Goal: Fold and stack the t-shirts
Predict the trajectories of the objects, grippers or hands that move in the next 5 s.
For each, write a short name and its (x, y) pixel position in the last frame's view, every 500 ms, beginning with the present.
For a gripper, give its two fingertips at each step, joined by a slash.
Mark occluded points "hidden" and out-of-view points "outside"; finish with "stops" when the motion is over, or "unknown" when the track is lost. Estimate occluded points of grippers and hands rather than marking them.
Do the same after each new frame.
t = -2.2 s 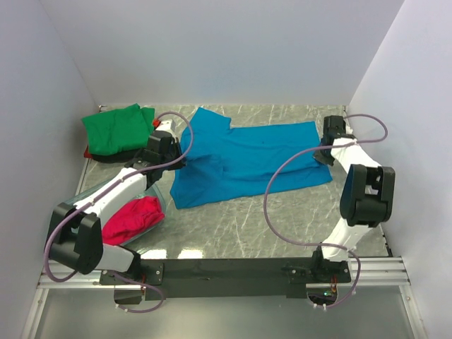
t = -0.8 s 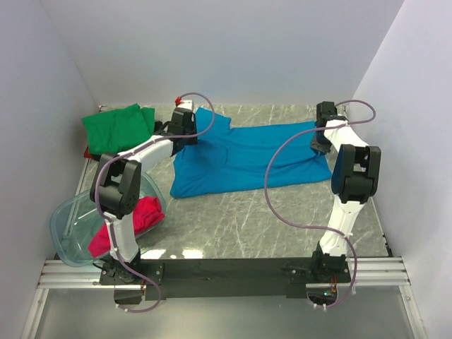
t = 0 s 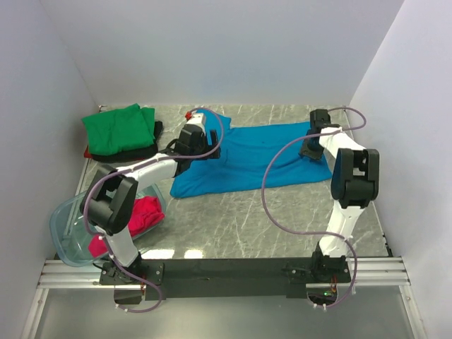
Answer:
blue t-shirt: (242, 155) (242, 155) (242, 155) (241, 156) (241, 161) (240, 170) (238, 176) stops
robot's left gripper: (200, 150)/(219, 149) (195, 163)/(213, 161) (195, 158)/(213, 156) (198, 170)/(215, 167) (195, 177)/(212, 173) (190, 186)/(207, 182) (185, 195)/(202, 191) (178, 150)/(198, 145) (189, 125)/(207, 123) (190, 121)/(206, 121) (194, 125)/(204, 125)
robot's right gripper: (303, 158)/(310, 161) (320, 156)/(327, 159) (315, 156)/(322, 160) (305, 166)/(311, 170) (306, 177)/(310, 179) (303, 194)/(307, 196) (308, 200)/(313, 204) (307, 183)/(312, 186) (299, 170)/(304, 173) (294, 166)/(299, 169) (294, 166)/(299, 168)

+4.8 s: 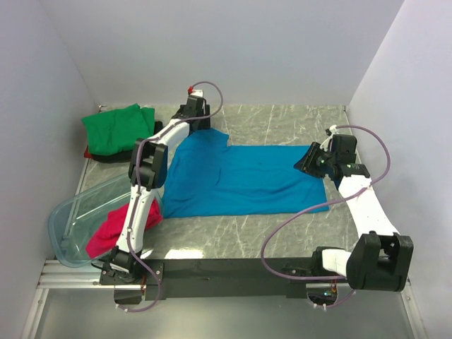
blue t-shirt: (237, 178) (237, 178) (237, 178) (237, 178) (237, 178) (237, 178) (237, 178) (239, 180) (242, 183) (242, 189) (242, 191)
robot's left gripper: (191, 125)/(206, 125) (198, 125)/(200, 125) (198, 127)/(198, 127) (200, 125)/(200, 125) (197, 119)/(197, 119) (197, 121)/(197, 121) (196, 121)/(196, 121) (189, 125)/(189, 125) (182, 145)/(182, 145) (175, 169)/(175, 169) (173, 184)/(173, 184)
robot's right gripper: (294, 166)/(299, 168) (294, 166)/(299, 168) (303, 147)/(308, 150) (313, 145)/(318, 148) (316, 145)/(321, 148) (312, 145)/(317, 148) (314, 146)/(314, 146) (314, 149)/(314, 149) (315, 161)/(315, 161) (324, 164)/(324, 164) (328, 174)/(328, 174)

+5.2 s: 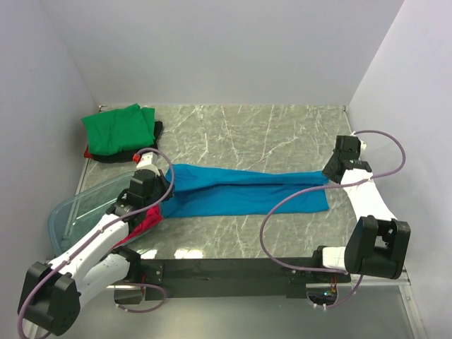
robot's left gripper: (173, 186)/(173, 186) (167, 193)/(181, 190) (171, 187)/(188, 183) (169, 174)/(185, 169) stops
robot's right gripper: (330, 176)/(330, 176) (329, 176)/(341, 184) (291, 174)/(303, 178) (219, 167)/(229, 166) (198, 177)/(207, 175) (199, 180)/(205, 179) (201, 179)/(203, 178) (201, 181)/(203, 180) (204, 182)/(204, 182) (210, 193)/(210, 193) (209, 205)/(210, 204)

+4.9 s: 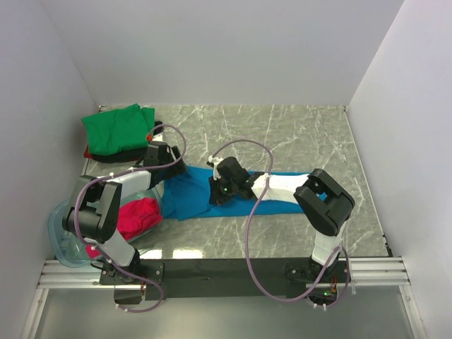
blue t-shirt: (242, 193) (242, 193) (242, 191) (244, 188) (244, 186) (244, 185) (244, 183) (245, 183) (243, 185) stops
robot's left gripper: (171, 173)/(186, 167) (170, 171)/(186, 165) (184, 175)/(199, 171) (194, 167)/(209, 163) (202, 148)/(217, 144) (199, 139)/(215, 136) (197, 160)/(212, 157) (205, 147)/(219, 144) (217, 137)/(231, 135) (214, 131)/(230, 131) (210, 145)/(225, 145)
robot's right gripper: (210, 202)/(210, 202) (217, 191)/(223, 189) (247, 185)/(254, 185) (252, 182)/(259, 183) (261, 187)/(268, 189) (270, 188)/(278, 190) (272, 198)/(281, 200) (261, 204)/(269, 205) (235, 214)/(243, 215) (238, 202)/(247, 201) (248, 214)/(256, 213)

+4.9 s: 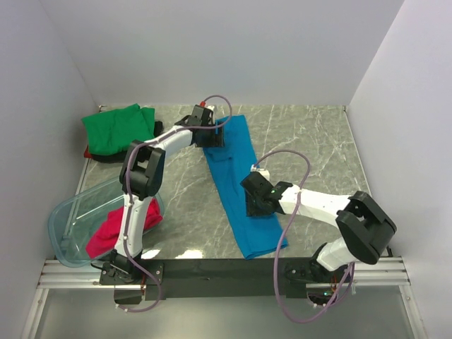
blue t-shirt: (242, 186) (238, 182) (237, 175) (236, 173) stops
robot's left gripper: (209, 147)/(224, 147) (215, 139)/(229, 138) (216, 133)/(231, 132) (217, 130)/(231, 128) (217, 124)/(231, 122) (202, 183)/(219, 183) (199, 223)/(215, 220) (201, 235)/(218, 233) (207, 235)/(222, 234) (215, 237)/(216, 237) (215, 237)/(215, 237)
robot's right gripper: (248, 213)/(257, 212) (237, 212)/(245, 212) (235, 203)/(243, 203) (233, 199)/(241, 199) (230, 202)/(238, 202) (254, 217)/(263, 217) (257, 230)/(268, 231) (252, 232)/(264, 232) (249, 234)/(261, 232) (258, 234)/(258, 234) (261, 234)/(262, 233)

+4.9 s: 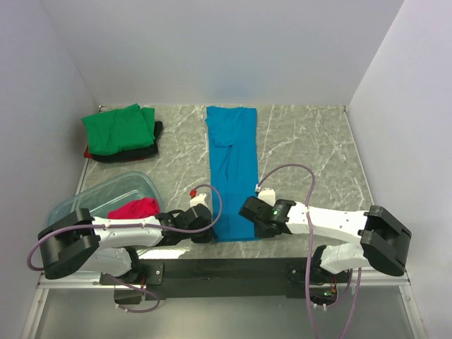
blue t-shirt: (234, 172) (233, 173) (233, 174) (232, 176) (231, 180) (231, 182) (231, 170) (231, 162) (231, 158) stops
robot's left gripper: (216, 237)/(216, 237) (213, 238)/(213, 238) (211, 239)/(211, 239) (210, 239)/(210, 239) (211, 248)/(211, 248) (214, 240)/(214, 240) (214, 204)/(214, 204) (212, 177)/(212, 177) (214, 161)/(214, 161) (206, 161)/(214, 159) (226, 171)/(238, 171)
robot's right gripper: (261, 234)/(261, 234) (262, 237)/(270, 237) (251, 234)/(260, 234) (255, 238)/(255, 238) (253, 248)/(253, 248) (250, 239)/(250, 239) (252, 209)/(252, 209) (247, 179)/(247, 179) (249, 165)/(249, 165) (248, 161)/(253, 161) (243, 154)/(248, 154)

